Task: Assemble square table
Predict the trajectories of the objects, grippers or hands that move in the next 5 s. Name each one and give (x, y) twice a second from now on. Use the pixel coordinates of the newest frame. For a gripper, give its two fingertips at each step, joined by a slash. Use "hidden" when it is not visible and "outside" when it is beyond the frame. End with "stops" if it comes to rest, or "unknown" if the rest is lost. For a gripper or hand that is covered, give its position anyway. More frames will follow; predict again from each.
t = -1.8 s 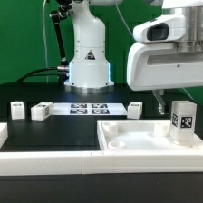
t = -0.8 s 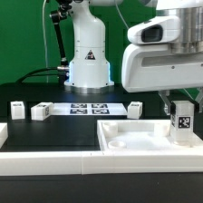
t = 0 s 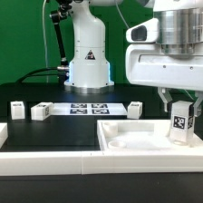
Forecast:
gripper: (176, 112)/(191, 115) (178, 112)/(190, 116) (174, 109)/(201, 117) (169, 111)/outside (171, 112)/outside (170, 114)/outside (178, 114)/(197, 111) (179, 114)/(194, 112) (175, 113)/(193, 113) (175, 112)/(192, 114) (175, 112)/(189, 116)

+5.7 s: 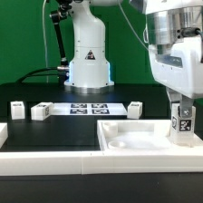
gripper: (179, 112)/(185, 116) (175, 110)/(193, 119) (170, 111)/(200, 117) (169, 112)/outside (167, 114)/outside (168, 115)/(199, 112) (175, 114)/(191, 113) (175, 114)/(192, 114) (177, 113)/(191, 116) (181, 113)/(190, 117) (179, 111)/(195, 119)

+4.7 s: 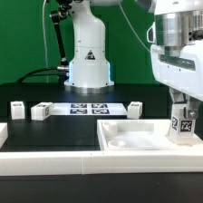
gripper: (182, 113)/(190, 117) (178, 110)/(198, 118) (172, 111)/outside (170, 112)/outside (168, 115)/outside (170, 116)/(199, 113) (176, 115)/(192, 114) (173, 115)/(191, 115) (174, 114)/(189, 117) (178, 114)/(189, 118) (176, 114)/(190, 119)

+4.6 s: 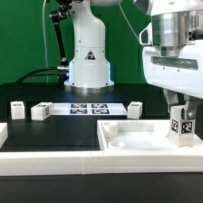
gripper: (178, 114)/(188, 118) (173, 113)/(193, 120) (164, 114)/(199, 119) (166, 114)/outside (166, 116)/outside (166, 117)/(201, 113) (175, 116)/(190, 114) (174, 116)/(191, 115) (174, 115)/(190, 117) (177, 115)/(190, 118) (178, 114)/(188, 117)

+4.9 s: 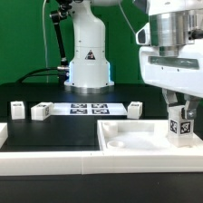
gripper: (177, 114)/(188, 118) (176, 113)/(192, 118) (168, 113)/(201, 118) (170, 114)/outside (166, 116)/outside (165, 117)/(200, 113) (174, 116)/(191, 114) (173, 115)/(190, 116) (177, 114)/(191, 117) (179, 113)/(189, 117) (173, 112)/(200, 119)

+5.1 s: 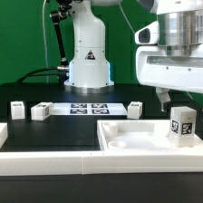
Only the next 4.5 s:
white table leg with markers: (183, 128) (183, 128) (183, 128) (183, 128) (182, 128) (178, 128) (171, 127) stops
white square tabletop: (144, 140) (144, 140) (144, 140) (144, 140) (143, 140) (142, 139) (138, 136) stops
gripper: (172, 112)/(201, 119) (168, 113)/outside (168, 115)/outside (167, 117)/(201, 113) (177, 115)/(193, 114) (175, 115)/(192, 115) (166, 113)/(183, 116) (158, 107)/(193, 112) (154, 93)/(190, 96) (154, 94)/(190, 96)

